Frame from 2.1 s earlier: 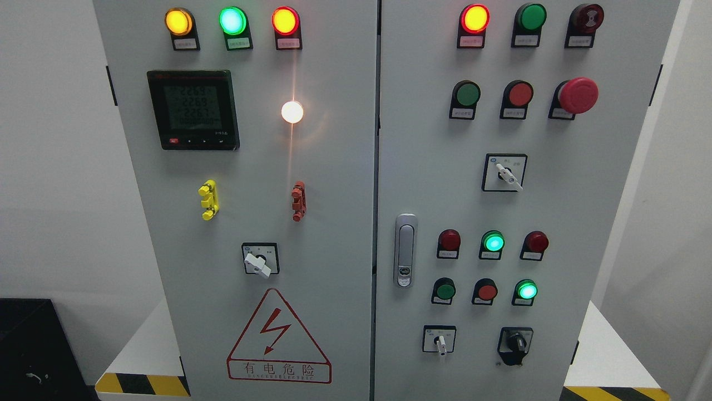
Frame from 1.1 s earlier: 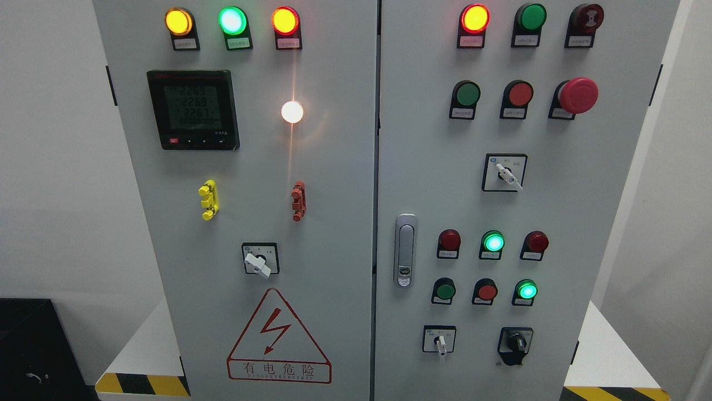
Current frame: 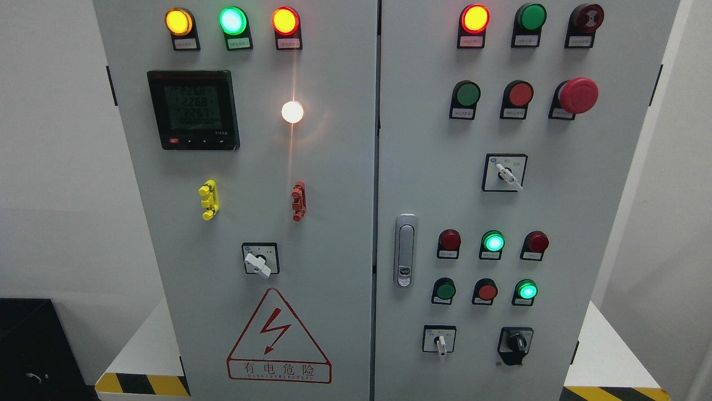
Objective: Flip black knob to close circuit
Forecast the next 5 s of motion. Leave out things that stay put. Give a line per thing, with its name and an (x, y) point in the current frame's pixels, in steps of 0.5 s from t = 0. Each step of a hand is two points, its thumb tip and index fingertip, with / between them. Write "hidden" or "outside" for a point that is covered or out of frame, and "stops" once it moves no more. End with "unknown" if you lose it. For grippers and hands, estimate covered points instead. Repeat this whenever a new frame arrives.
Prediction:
robot hand: outside outside outside outside outside outside outside (512, 395)/(552, 391) (519, 369)/(559, 365) (518, 359)/(557, 355) (514, 359)/(553, 353)

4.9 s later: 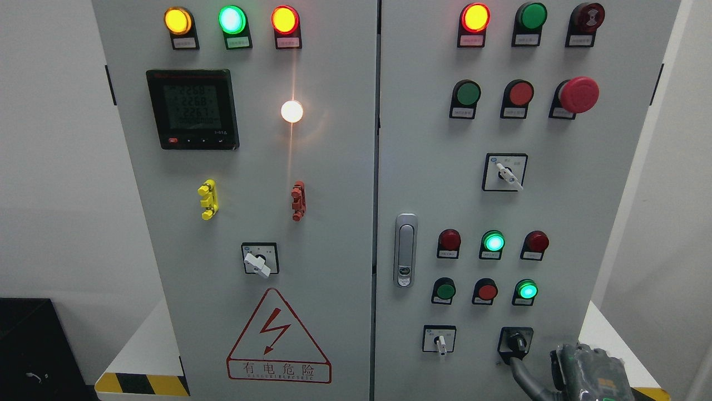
robot hand: (514, 359)/(553, 353) (513, 359)/(554, 353) (512, 359)/(554, 353) (515, 362)/(558, 355) (517, 362)/(558, 354) (516, 358)/(558, 349) (515, 356)/(560, 346) (515, 355)/(560, 345) (514, 355)/(558, 345) (509, 352)/(554, 344) (498, 357)/(540, 348)

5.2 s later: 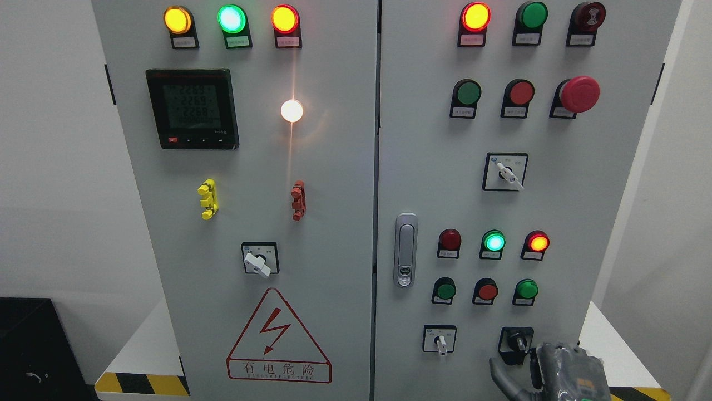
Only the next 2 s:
robot hand: (492, 360)/(533, 350) (489, 370)/(526, 369) (499, 383)/(520, 383) (524, 396)/(532, 375) (536, 400)/(542, 381)

